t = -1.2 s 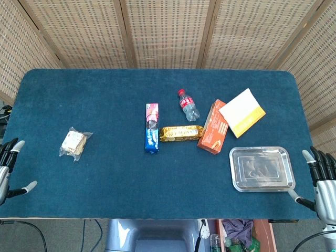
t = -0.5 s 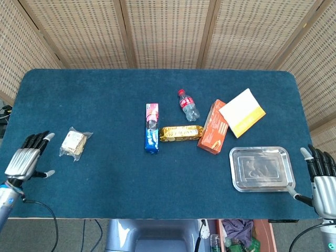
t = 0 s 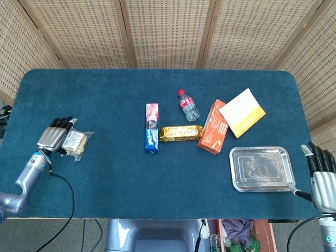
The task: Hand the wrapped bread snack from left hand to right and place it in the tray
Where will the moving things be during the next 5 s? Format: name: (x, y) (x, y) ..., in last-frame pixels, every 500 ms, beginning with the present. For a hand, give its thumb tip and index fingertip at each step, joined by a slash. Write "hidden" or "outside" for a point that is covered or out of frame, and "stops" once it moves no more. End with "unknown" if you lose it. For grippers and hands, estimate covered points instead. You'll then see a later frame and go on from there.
wrapped bread snack: (75, 143) (86, 144) (124, 157) (158, 172) (161, 172) (161, 173) (161, 173) (162, 173) (185, 171) (241, 166) (249, 169)
left robot hand: (66, 153)/(76, 120) (78, 154)/(87, 128) (113, 167)/(128, 142) (144, 178)/(165, 153) (104, 160)/(114, 126) (63, 156)/(59, 117) (51, 163)/(41, 123) (52, 164)/(43, 125) (52, 165)/(43, 125) (54, 166)/(45, 127) (55, 167)/(47, 127)
right robot hand: (289, 184)/(302, 146) (289, 184)/(302, 146) (289, 185)/(303, 146) (289, 185)/(302, 147) (268, 191)/(271, 157) (223, 196)/(209, 170) (180, 192)/(158, 173) (165, 182)/(148, 165) (192, 179)/(177, 160) (249, 175)/(234, 153) (257, 179)/(242, 153)

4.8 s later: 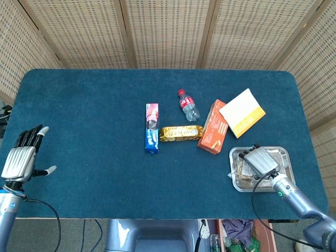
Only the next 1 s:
left robot hand: (56, 167)/(48, 128) (53, 167)/(45, 127) (52, 175)/(44, 136)
right robot hand: (254, 178)/(240, 156) (261, 180)/(245, 149) (262, 181)/(254, 144)

